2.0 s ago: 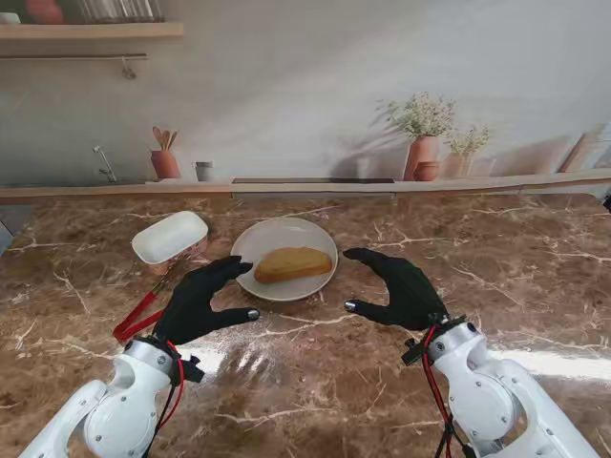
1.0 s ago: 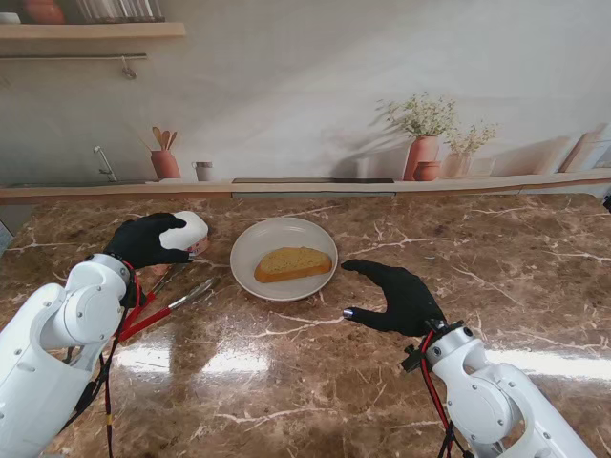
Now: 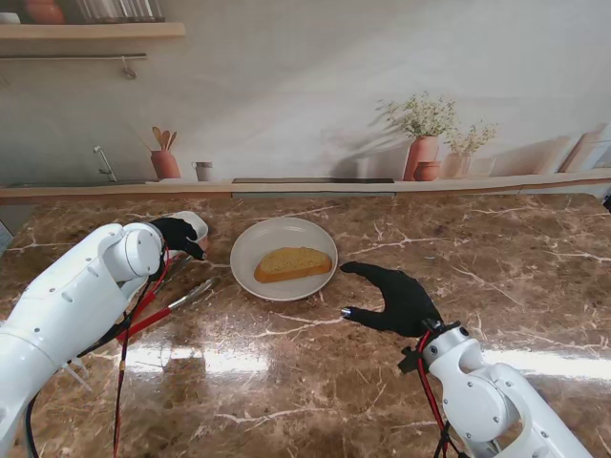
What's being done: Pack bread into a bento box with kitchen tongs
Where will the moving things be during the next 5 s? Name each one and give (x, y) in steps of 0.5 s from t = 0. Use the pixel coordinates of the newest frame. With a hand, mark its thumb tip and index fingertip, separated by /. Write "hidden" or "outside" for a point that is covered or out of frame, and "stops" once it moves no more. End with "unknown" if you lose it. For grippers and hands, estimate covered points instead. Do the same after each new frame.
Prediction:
white and pink bento box: (171, 242) (171, 241) (172, 237) (176, 217) (196, 233) (227, 282) (258, 358) (270, 356) stops
left hand: (202, 257)/(196, 237) (199, 253)/(194, 236) (192, 244)/(190, 228) (190, 226)/(189, 210) (204, 248)/(206, 230) (231, 304)/(236, 283) (260, 386)/(271, 363) (282, 387)/(292, 368) (292, 386)/(289, 361) (242, 336)/(232, 296) (173, 321)/(147, 270)
right hand: (343, 312)/(342, 267) (344, 313)/(343, 271) (347, 315)/(346, 274) (349, 313)/(347, 273) (352, 310)/(352, 269) (357, 308)/(360, 265) (360, 308)/(363, 266) (360, 310)/(363, 268) (361, 310)/(364, 269) (361, 310)/(365, 268) (354, 311)/(356, 270)

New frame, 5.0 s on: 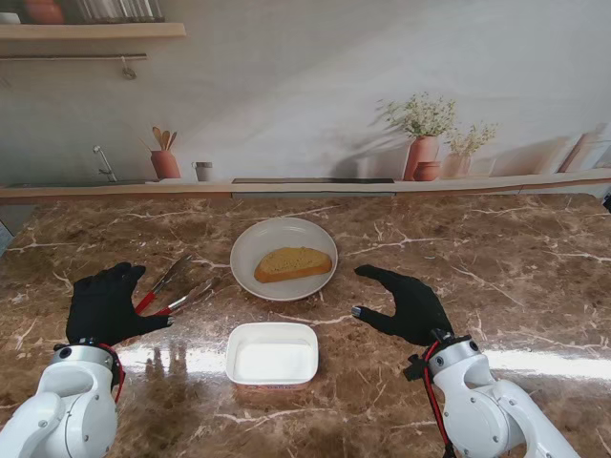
red-handled metal tongs: (159, 301) (159, 301) (159, 301) (159, 301) (159, 301) (159, 301) (157, 295) (154, 291) (167, 282) (187, 270) (207, 262)
left hand: (170, 321)/(143, 269) (166, 316)/(140, 273) (166, 311)/(139, 273) (168, 320)/(150, 284) (174, 318)/(156, 280) (175, 316)/(157, 280) (164, 310)/(154, 279) (158, 306)/(152, 277) (168, 297)/(167, 268) (184, 286)/(191, 256) (201, 279)/(213, 249)
right hand: (353, 311)/(356, 270) (350, 311)/(352, 271) (348, 312)/(351, 273) (347, 313)/(350, 275) (346, 316)/(349, 277) (346, 316)/(348, 278) (347, 316)/(350, 278) (347, 316)/(350, 278) (349, 316)/(351, 280) (351, 317)/(353, 281) (354, 317)/(357, 282)

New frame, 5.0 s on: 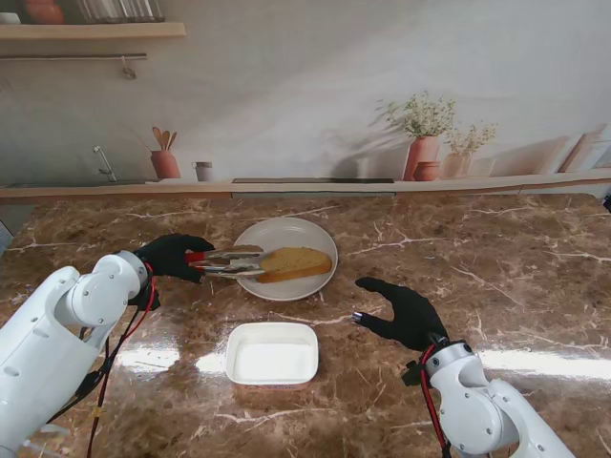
red-handled metal tongs: (207, 262) (215, 263) (224, 263) (227, 261) (225, 260) (221, 263) (220, 264) (222, 264) (229, 262) stops
left hand: (200, 279)/(213, 249) (209, 278)/(222, 248) (218, 277)/(232, 247) (222, 275)/(236, 243) (219, 276)/(234, 241) (216, 279)/(227, 239) (216, 280)/(227, 241) (219, 279)/(231, 243) (226, 276)/(239, 246) stops
right hand: (354, 317)/(357, 282) (357, 318)/(359, 284) (360, 319)/(361, 286) (361, 319)/(363, 286) (360, 319)/(362, 288) (360, 320)/(362, 289) (360, 322)/(361, 291) stops

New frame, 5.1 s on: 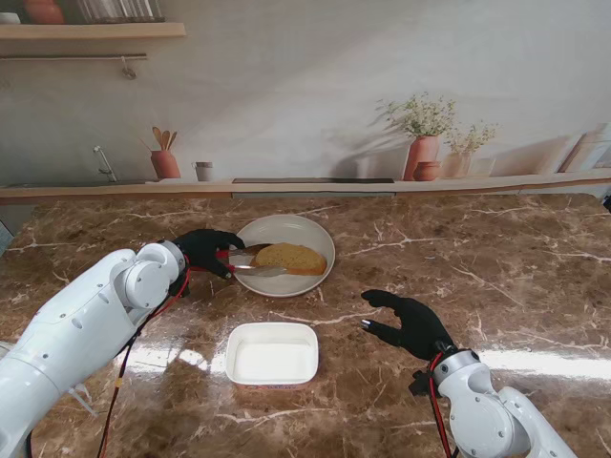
red-handled metal tongs: (231, 261) (229, 259) (226, 255) (227, 244) (204, 270) (193, 307) (199, 313) (200, 319) (196, 323) (197, 321) (195, 317)
slice of bread: (289, 259) (289, 255) (288, 250) (293, 238) (280, 277) (266, 321) (270, 330) (269, 338) (264, 348) stops
left hand: (229, 276)/(243, 246) (229, 273)/(237, 249) (228, 268)/(227, 252) (230, 260)/(227, 243) (201, 289)/(200, 270) (186, 326)/(186, 307) (191, 333)/(193, 314) (190, 340)/(199, 322) (183, 344)/(206, 318) (184, 342)/(209, 312) (183, 339)/(209, 307)

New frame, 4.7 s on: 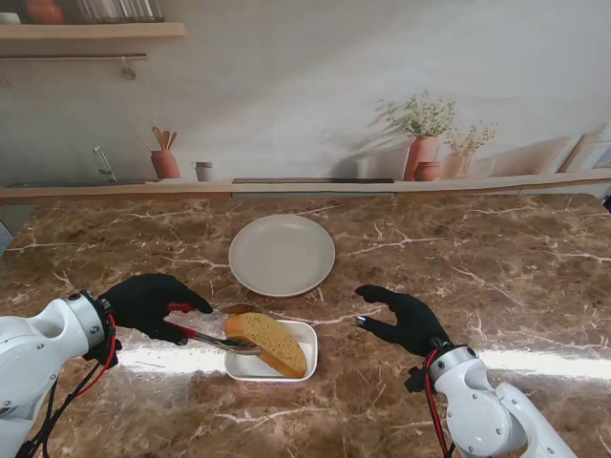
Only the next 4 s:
red-handled metal tongs: (197, 320) (193, 315) (193, 301) (171, 292) (138, 320) (136, 326) (138, 321) stops
left hand: (184, 341)/(210, 310) (181, 337)/(207, 304) (184, 322)/(207, 288) (169, 312)/(181, 277) (140, 339)/(145, 305) (138, 348)/(139, 310) (147, 343)/(140, 300) (176, 326)/(165, 276) (227, 312)/(223, 265)
right hand: (357, 321)/(356, 290) (357, 319)/(357, 289) (357, 318)/(358, 289) (358, 317)/(359, 288) (353, 318)/(352, 289) (349, 319)/(348, 289) (350, 317)/(349, 288) (355, 309)/(355, 277) (360, 299)/(359, 261)

